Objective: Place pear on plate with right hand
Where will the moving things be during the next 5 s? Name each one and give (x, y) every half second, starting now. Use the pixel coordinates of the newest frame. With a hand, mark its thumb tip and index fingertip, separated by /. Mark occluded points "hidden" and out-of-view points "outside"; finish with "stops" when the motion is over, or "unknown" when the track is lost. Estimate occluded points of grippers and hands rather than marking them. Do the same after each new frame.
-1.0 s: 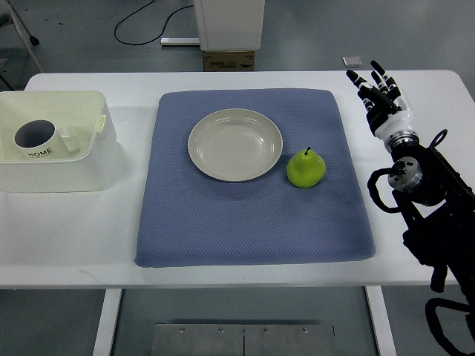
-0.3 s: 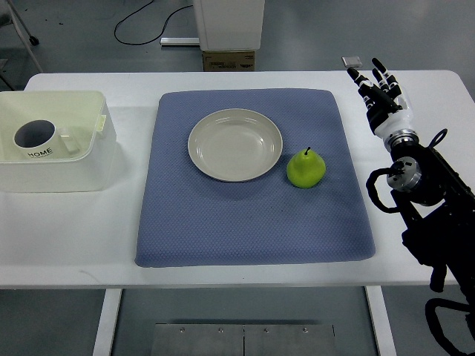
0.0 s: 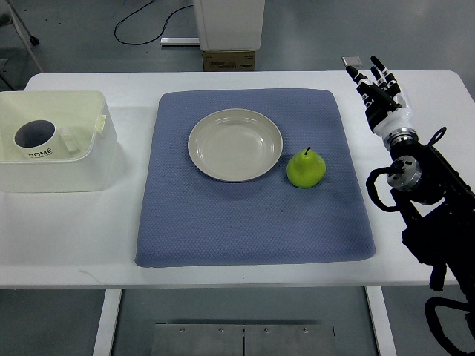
green pear: (306, 168) (306, 168) (306, 168) (306, 168) (306, 168) (306, 168) (306, 168) (306, 168) (305, 169) (302, 151) (295, 120)
right robot hand: (347, 67)/(372, 57) (330, 68)/(351, 52) (329, 67)/(349, 50) (341, 77)/(359, 50) (354, 87)/(369, 50) (329, 129)/(338, 83) (313, 159)/(316, 111) (300, 179)/(304, 132) (292, 187)/(297, 144) (290, 163)/(296, 125) (283, 127)/(290, 91)

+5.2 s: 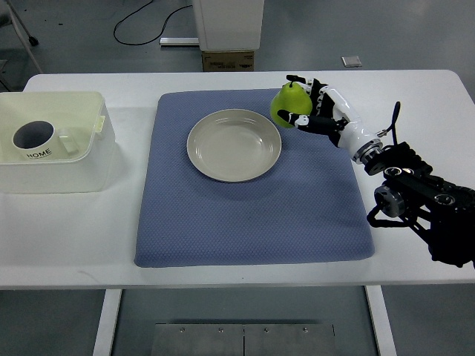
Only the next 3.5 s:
green pear: (291, 106) (254, 113) (244, 130) (250, 143) (254, 146) (258, 145) stops
right robot hand: (278, 113)/(287, 77) (240, 121)/(247, 86) (230, 137)/(235, 104) (235, 149)/(238, 114) (239, 143)/(244, 104) (244, 132)/(253, 90) (283, 109)/(297, 79) (321, 86)/(342, 68)

